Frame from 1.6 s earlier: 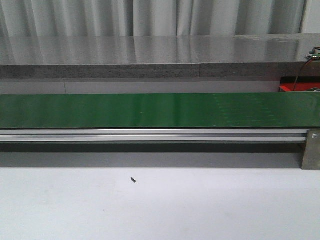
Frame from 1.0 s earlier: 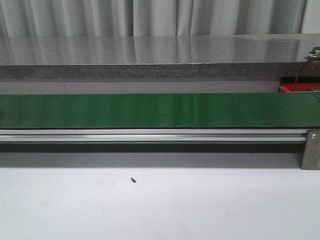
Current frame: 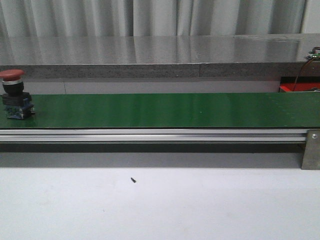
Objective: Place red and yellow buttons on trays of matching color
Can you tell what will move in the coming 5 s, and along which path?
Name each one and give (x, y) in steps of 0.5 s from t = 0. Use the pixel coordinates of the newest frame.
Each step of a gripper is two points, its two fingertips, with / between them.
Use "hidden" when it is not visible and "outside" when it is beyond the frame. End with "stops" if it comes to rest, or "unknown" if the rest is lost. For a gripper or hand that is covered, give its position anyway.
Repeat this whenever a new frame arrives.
red push button: (16, 94) (34, 94) (53, 94) (72, 94) (92, 94) (111, 94) (132, 94) (152, 94) (171, 93) (191, 93) (211, 93)

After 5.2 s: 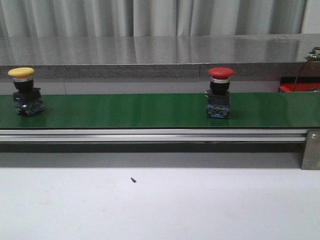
red push button: (219, 93) (240, 93) (261, 89) (283, 70) (306, 51) hidden hidden hidden hidden hidden hidden
yellow push button: (26, 92) (44, 92) (63, 91) (82, 91) (102, 91) (121, 91) (140, 91) (159, 91) (178, 91) (197, 91) (217, 90)
robot's right gripper: outside outside (289, 57)/(317, 61) (272, 82)/(298, 83) (287, 72)/(304, 72) outside outside outside outside outside (283, 53)/(307, 54)

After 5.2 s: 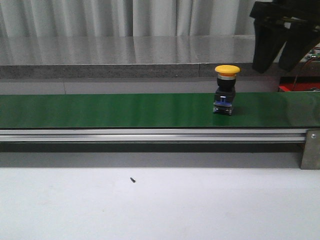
yellow push button: (226, 90) (245, 90) (265, 89) (301, 79) hidden hidden hidden hidden hidden hidden hidden
robot's right gripper: (265, 69)/(288, 69) (246, 73)/(268, 72) (251, 87)/(268, 85) (288, 75)/(304, 74) outside outside outside outside outside outside outside

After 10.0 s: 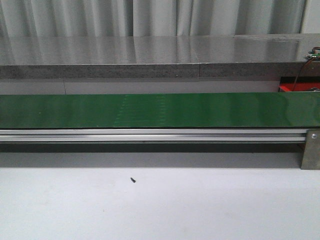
red push button: hidden hidden (0, 95) (3, 94) (13, 94) (30, 93) (47, 93) (64, 93) (83, 93) (99, 93) (115, 93)

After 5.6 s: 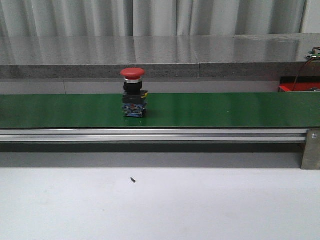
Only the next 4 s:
red push button: (134, 92) (149, 92) (164, 92) (181, 92) (200, 92) (220, 92) (239, 92) (258, 91) (273, 88)
yellow push button: hidden (0, 93) (0, 92) (10, 92) (26, 91) (44, 91) (62, 91) (79, 91) (96, 91)
robot's right gripper: outside outside outside outside outside outside (282, 45)/(313, 51) (256, 69)/(285, 72) (261, 85)/(278, 86)

